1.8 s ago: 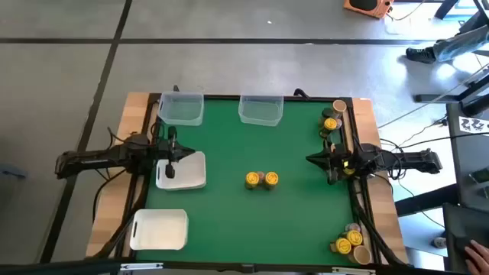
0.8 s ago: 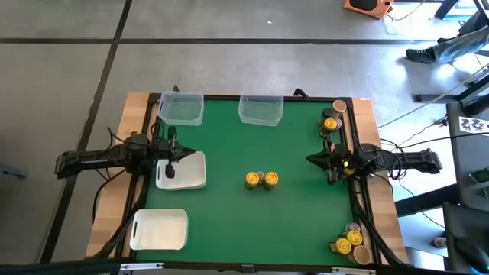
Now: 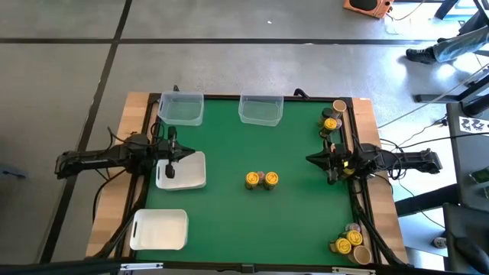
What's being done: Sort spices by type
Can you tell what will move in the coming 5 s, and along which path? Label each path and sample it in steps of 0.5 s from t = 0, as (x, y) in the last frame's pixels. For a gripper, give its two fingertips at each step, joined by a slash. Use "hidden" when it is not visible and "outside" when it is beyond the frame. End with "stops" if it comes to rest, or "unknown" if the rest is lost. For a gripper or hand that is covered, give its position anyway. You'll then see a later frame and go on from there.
robot's left gripper: (195, 152)/(195, 152) (195, 152)/(195, 152) (195, 150)/(195, 151) (186, 137)/(186, 138) (204, 137)/(204, 138) (230, 139)/(230, 139) (244, 135)/(246, 145) (254, 154)/(255, 168) (254, 172)/(254, 186) stops
robot's right gripper: (306, 159)/(306, 158) (306, 159)/(306, 158) (306, 159)/(306, 158) (307, 153)/(307, 152) (308, 152)/(308, 151) (311, 149)/(311, 148) (311, 149)/(311, 142) (311, 151)/(312, 137) stops

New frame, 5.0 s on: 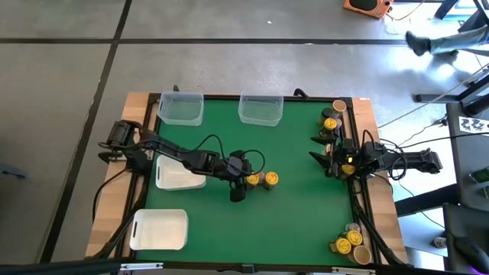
yellow-lidded spice jar: (251, 181) (247, 178) (222, 148) (193, 109) hidden hidden (193, 104) stops
robot's left gripper: (255, 173)/(255, 186) (251, 174)/(251, 186) (223, 142)/(228, 153) (189, 99)/(199, 104) (191, 93)/(200, 97) (192, 94)/(204, 99) (209, 92)/(217, 101) (250, 143)/(251, 157) (274, 171)/(274, 185) stops
robot's right gripper: (310, 152)/(311, 139) (309, 151)/(311, 138) (310, 148)/(312, 135) (312, 136)/(319, 125) (314, 134)/(321, 124) (313, 134)/(320, 124) (312, 138)/(318, 126) (312, 148)/(314, 135) (311, 154)/(311, 141) (311, 152)/(311, 139) (311, 148)/(312, 136)

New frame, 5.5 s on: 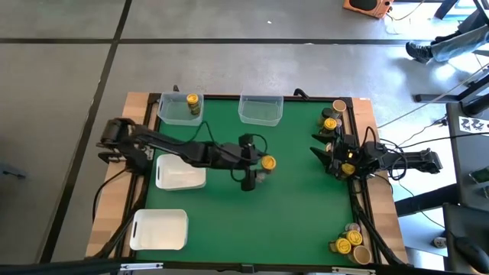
yellow-lidded spice jar: (267, 165) (228, 125) (195, 106) (191, 105) (191, 108) (193, 112) stops
robot's left gripper: (269, 155)/(269, 167) (226, 116)/(232, 126) (192, 102)/(202, 108) (186, 100)/(196, 104) (187, 107)/(196, 111) (189, 106)/(201, 111) (207, 107)/(216, 118) (236, 144)/(240, 159) (258, 159)/(261, 174) (263, 164)/(266, 179) (264, 161)/(267, 176)
robot's right gripper: (311, 147)/(312, 136) (310, 145)/(313, 134) (310, 143)/(314, 132) (309, 142)/(314, 132) (309, 142)/(314, 132) (309, 143)/(313, 132) (309, 148)/(311, 136) (309, 156)/(309, 143) stops

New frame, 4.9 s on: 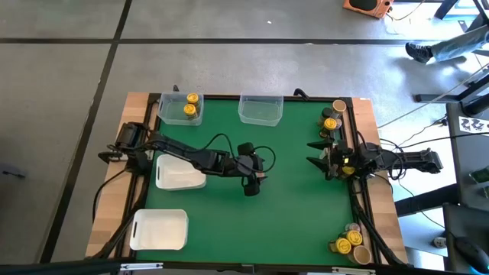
small pink-topped spice shaker: (259, 177) (259, 177) (259, 177) (259, 172) (260, 161) hidden hidden hidden hidden hidden hidden
robot's left gripper: (265, 161)/(267, 176) (264, 163)/(265, 178) (263, 169)/(264, 184) (263, 173)/(264, 181) (265, 158)/(267, 166) (259, 119)/(264, 126) (250, 94)/(255, 100) (253, 89)/(258, 95) (249, 94)/(253, 100) stops

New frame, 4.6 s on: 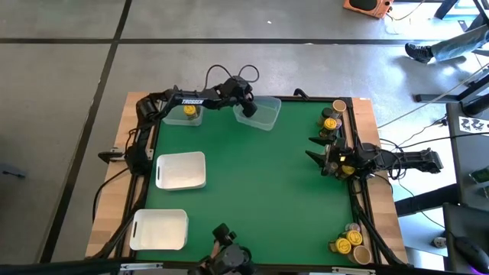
yellow-lidded spice jar: (328, 128) (328, 128) (328, 128) (328, 128) (328, 128) hidden (328, 128) (327, 127) (325, 126) hidden (306, 124)
robot's left gripper: (248, 94)/(253, 100) (247, 93)/(252, 101) (252, 96)/(257, 106) (244, 125)/(247, 136) (233, 133)/(236, 144) stops
robot's right gripper: (306, 152)/(309, 140) (306, 152)/(309, 140) (306, 151)/(310, 139) (318, 128)/(327, 118) (322, 109)/(335, 101) (325, 124)/(338, 118) (328, 122)/(341, 116) (325, 125)/(340, 118) (323, 127)/(339, 120) (322, 130)/(335, 124) (318, 131)/(327, 125)

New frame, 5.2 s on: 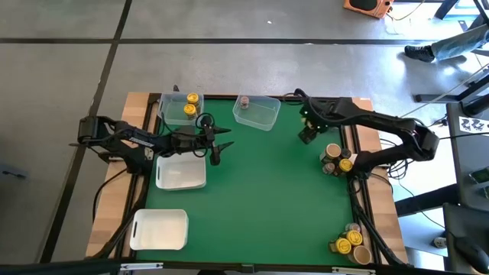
yellow-lidded spice jar: (306, 124) (277, 144) (265, 152) (261, 154) stops
robot's left gripper: (231, 131)/(234, 142) (231, 131)/(234, 142) (231, 132)/(234, 143) (232, 132)/(234, 144) (244, 131)/(246, 146) (258, 137)/(259, 152) (266, 145)/(265, 159) (266, 146)/(265, 155) (266, 148)/(266, 153) (264, 143)/(263, 156) (263, 141)/(260, 155)
robot's right gripper: (305, 132)/(313, 125) (278, 147)/(282, 137) (266, 156)/(268, 145) (261, 158)/(264, 143) (280, 152)/(284, 134) (285, 152)/(291, 136) stops

